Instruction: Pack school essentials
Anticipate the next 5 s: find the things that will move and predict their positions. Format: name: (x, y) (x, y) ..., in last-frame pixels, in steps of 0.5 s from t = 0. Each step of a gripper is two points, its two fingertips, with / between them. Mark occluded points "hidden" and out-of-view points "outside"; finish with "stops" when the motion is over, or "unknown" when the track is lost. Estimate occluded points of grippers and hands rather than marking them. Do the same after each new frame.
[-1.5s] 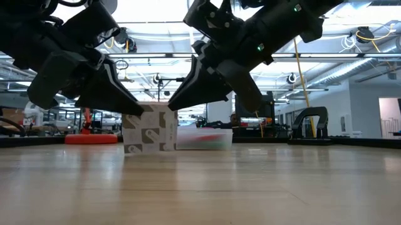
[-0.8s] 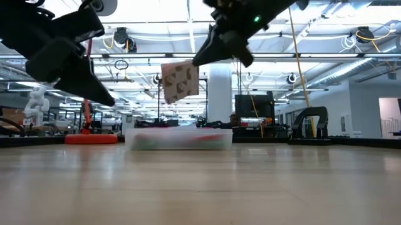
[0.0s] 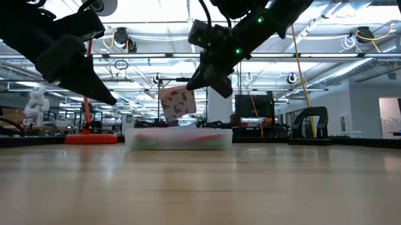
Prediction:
patterned bandage packet: (178, 103) (179, 106) (179, 109) (181, 114) (183, 120) (184, 126) (183, 131) stops
robot's left gripper: (113, 102)/(115, 103) (115, 100)/(116, 101) (117, 98)/(119, 99) (118, 98)/(119, 98) (118, 97)/(120, 98) (118, 98)/(120, 98) (122, 95)/(124, 96) (145, 45)/(145, 43) (139, 8)/(139, 8) (134, 25)/(134, 25) (134, 42)/(134, 42)
robot's right gripper: (191, 84)/(191, 84) (194, 91)/(194, 91) (195, 91)/(195, 90) (194, 96)/(194, 95) (195, 101)/(196, 98) (198, 108)/(199, 103) (197, 100)/(199, 94) (221, 63)/(221, 63) (256, 53)/(256, 53) (279, 53)/(279, 53) (293, 58)/(293, 58)

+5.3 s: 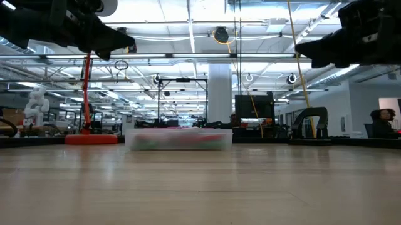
robot's left gripper: (134, 41)/(134, 41) (125, 43)/(124, 43) (120, 54)/(120, 54) (119, 62)/(119, 62) (119, 70)/(119, 70) (117, 60)/(117, 59) (117, 60)/(117, 60) (117, 59)/(117, 59) (117, 58)/(117, 58) (105, 63)/(105, 63) (87, 50)/(87, 50)
robot's right gripper: (299, 52)/(299, 52) (300, 59)/(300, 59) (300, 59)/(300, 59) (300, 62)/(300, 62) (305, 43)/(305, 43) (311, 47)/(311, 47) (313, 51)/(313, 51) (320, 53)/(320, 53) (319, 57)/(319, 57) stops

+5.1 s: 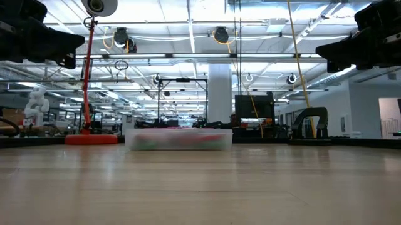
robot's left gripper: (83, 42)/(83, 42) (89, 52)/(89, 51) (90, 54)/(89, 54) stops

